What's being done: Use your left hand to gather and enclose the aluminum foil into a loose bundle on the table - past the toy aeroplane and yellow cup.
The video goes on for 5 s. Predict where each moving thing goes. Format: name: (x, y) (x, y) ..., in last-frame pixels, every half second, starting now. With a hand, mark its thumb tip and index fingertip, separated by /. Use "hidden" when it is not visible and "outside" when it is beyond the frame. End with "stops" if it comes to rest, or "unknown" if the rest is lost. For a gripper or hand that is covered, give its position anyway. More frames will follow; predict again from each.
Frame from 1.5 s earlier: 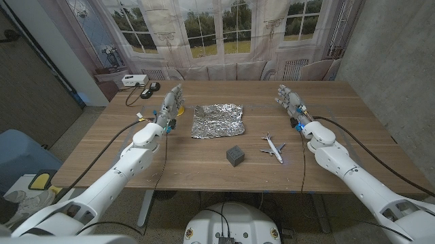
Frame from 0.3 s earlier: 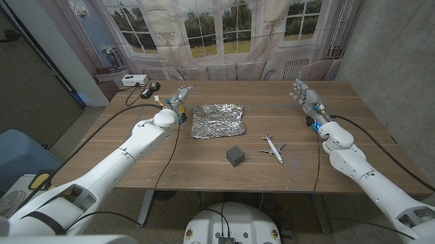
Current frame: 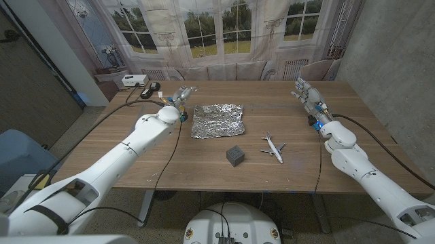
left robot hand: (188, 98)/(198, 88) (189, 100)/(200, 92) (190, 102)/(202, 96) (190, 106)/(202, 100) (189, 114)/(202, 107) (188, 120)/(201, 117) (188, 121)/(197, 122) (186, 122)/(198, 121) (184, 120)/(199, 118) (188, 115)/(206, 107) (193, 96)/(207, 83)
right robot hand: (292, 92)/(296, 82) (293, 92)/(298, 82) (295, 92)/(300, 81) (297, 92)/(302, 83) (300, 93)/(305, 84) (303, 94)/(307, 84) (304, 94)/(309, 85) stops

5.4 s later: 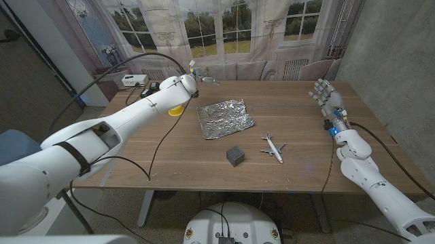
left robot hand: (200, 91)/(220, 84) (205, 82)/(224, 87) (211, 79)/(223, 89) (216, 79)/(223, 90) (222, 81)/(227, 93) (226, 85)/(231, 97) (231, 90)/(234, 102) (233, 94)/(238, 104) (234, 97)/(239, 107) (235, 100)/(241, 109) (234, 103)/(240, 110)

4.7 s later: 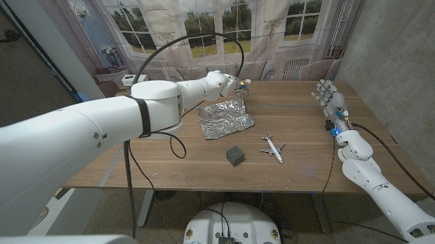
aluminum foil sheet: (225, 119) (225, 120) (223, 122) (221, 122) (221, 117) (220, 116) (218, 116) (224, 115) (226, 115) (231, 119) (234, 124)
left robot hand: (236, 102)/(241, 110) (233, 105)/(239, 110) (231, 108)/(236, 111) (230, 109)/(234, 112) (228, 106)/(232, 108) (226, 102)/(230, 105) (225, 102)/(229, 104) (232, 100)/(237, 102) (237, 99)/(241, 101) (244, 103)/(248, 105) (250, 109)/(254, 110)

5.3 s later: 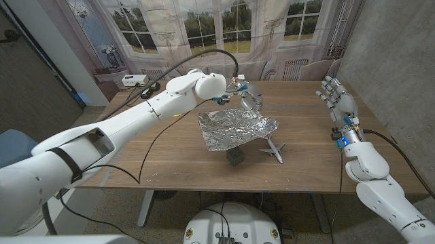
aluminum foil sheet: (236, 129) (237, 137) (234, 142) (232, 146) (230, 147) (229, 150) (234, 146) (241, 143) stops
left robot hand: (253, 114)/(258, 115) (254, 122)/(259, 123) (252, 128)/(257, 128) (250, 133)/(255, 133) (248, 137)/(253, 136) (248, 137)/(256, 136) (253, 133)/(266, 127) (257, 132)/(274, 120) (256, 138)/(274, 125) (251, 140)/(262, 136) (246, 144)/(256, 141)

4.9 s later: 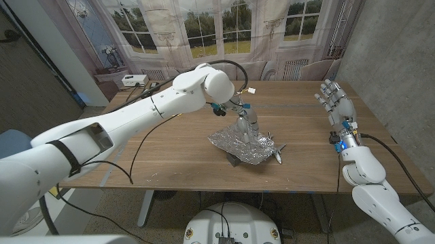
aluminum foil sheet: (243, 143) (243, 143) (243, 143) (243, 143) (243, 143) (244, 137) (247, 135) (249, 139) (248, 144) (246, 150) (246, 160)
left robot hand: (247, 143)/(257, 140) (243, 150)/(255, 144) (242, 150)/(256, 144) (241, 147)/(258, 143) (240, 140)/(257, 137) (240, 132)/(256, 130) (241, 130)/(256, 126) (244, 137)/(262, 134) (242, 149)/(259, 146) (241, 165)/(254, 158) (239, 176)/(247, 164)
right robot hand: (315, 95)/(321, 85) (316, 93)/(321, 83) (316, 92)/(322, 82) (316, 91)/(322, 81) (315, 90)/(322, 81) (315, 90)/(321, 81) (315, 90)/(320, 80) (315, 87)/(321, 77) (316, 87)/(322, 77) (319, 88)/(325, 78) (323, 90)/(330, 80)

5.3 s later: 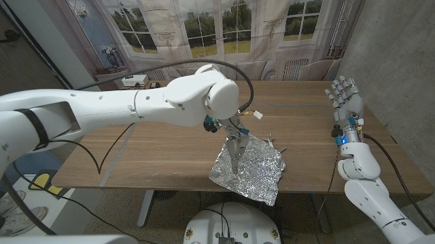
aluminum foil sheet: (248, 168) (248, 171) (249, 173) (249, 173) (252, 169) (256, 163) (255, 161) (255, 161) (251, 158) (242, 159) (238, 159)
white toy aeroplane: (275, 150) (275, 150) (275, 150) (275, 150) (274, 150) (273, 150) hidden hidden (266, 148) (262, 151) (260, 152)
left robot hand: (235, 174)/(241, 161) (238, 160)/(246, 149) (240, 156)/(251, 146) (237, 160)/(250, 150) (236, 160)/(248, 148) (236, 156)/(248, 145) (236, 152)/(249, 143) (233, 152)/(242, 145) (231, 153)/(240, 146) (228, 155)/(238, 148) (225, 157)/(237, 148)
right robot hand: (326, 91)/(333, 81) (325, 90)/(333, 81) (324, 89)/(331, 80) (323, 89)/(330, 80) (323, 89)/(330, 80) (323, 89)/(329, 80) (321, 89)/(327, 80) (319, 88)/(324, 78) (316, 87)/(322, 78) (315, 86)/(320, 76) (313, 85)/(317, 76)

